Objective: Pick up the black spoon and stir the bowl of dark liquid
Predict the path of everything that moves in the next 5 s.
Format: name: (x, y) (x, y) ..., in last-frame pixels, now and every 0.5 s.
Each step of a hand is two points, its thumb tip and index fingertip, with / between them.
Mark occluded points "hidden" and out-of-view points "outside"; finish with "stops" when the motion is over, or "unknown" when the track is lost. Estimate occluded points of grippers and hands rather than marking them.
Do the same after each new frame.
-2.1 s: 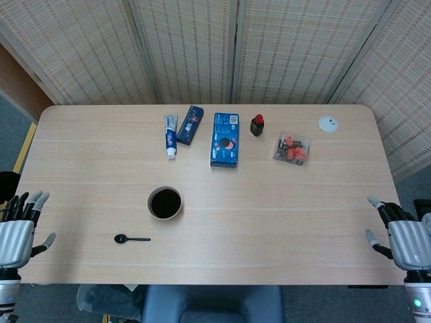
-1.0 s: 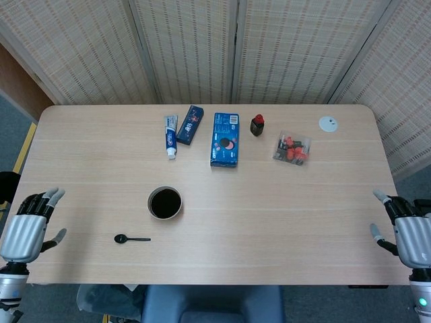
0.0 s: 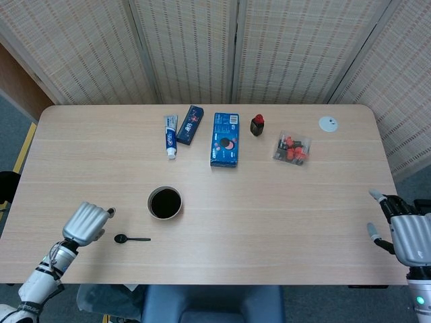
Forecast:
black spoon: (131, 239) (131, 239) (131, 239) (131, 239) (131, 239) (131, 239) (131, 241) (131, 241) (132, 239) (131, 235) (126, 224)
left robot hand: (103, 230)/(113, 211) (121, 230)/(129, 216) (136, 233)/(141, 225) (141, 237)/(145, 229) (141, 238)/(145, 231) (141, 240)/(145, 234) (142, 244)/(146, 238) (143, 245)/(147, 240) (143, 245)/(147, 240) (140, 242)/(143, 238) (132, 230)/(135, 226)

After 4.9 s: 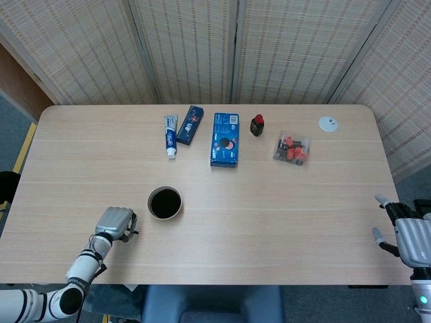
black spoon: (125, 227) (130, 208) (152, 204) (168, 206) (168, 204) (160, 203) (161, 207) (168, 208) (167, 204) (158, 203) (159, 209)
left robot hand: (131, 235)/(134, 230) (138, 213)/(137, 210) (159, 206)/(155, 204) (175, 208)/(170, 206) (176, 206)/(172, 204) (164, 201)/(160, 199) (162, 211)/(158, 208) (174, 215)/(171, 211) (171, 205)/(166, 203) (157, 202)/(152, 201) (159, 215)/(154, 212)
right robot hand: (375, 228)/(376, 195) (373, 227)/(374, 195) (380, 222)/(382, 189) (387, 217)/(390, 183) (389, 220)/(392, 186) (387, 221)/(391, 187) (387, 222)/(391, 189) (390, 224)/(394, 191) (391, 225)/(395, 191) (387, 224)/(391, 190) (387, 225)/(391, 191)

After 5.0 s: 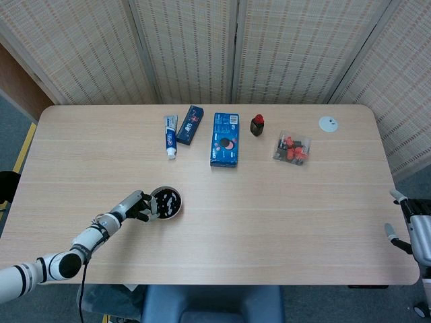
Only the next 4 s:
black spoon: (159, 209) (167, 208) (164, 204) (157, 203) (157, 207) (157, 206) (171, 195) stops
left robot hand: (159, 215)/(154, 212) (173, 213)/(169, 211) (167, 205)/(163, 204) (155, 202)/(150, 201) (154, 209)/(150, 207) (151, 209)/(147, 205) (141, 202)/(141, 175) (114, 190)/(111, 163) (92, 186)/(87, 159)

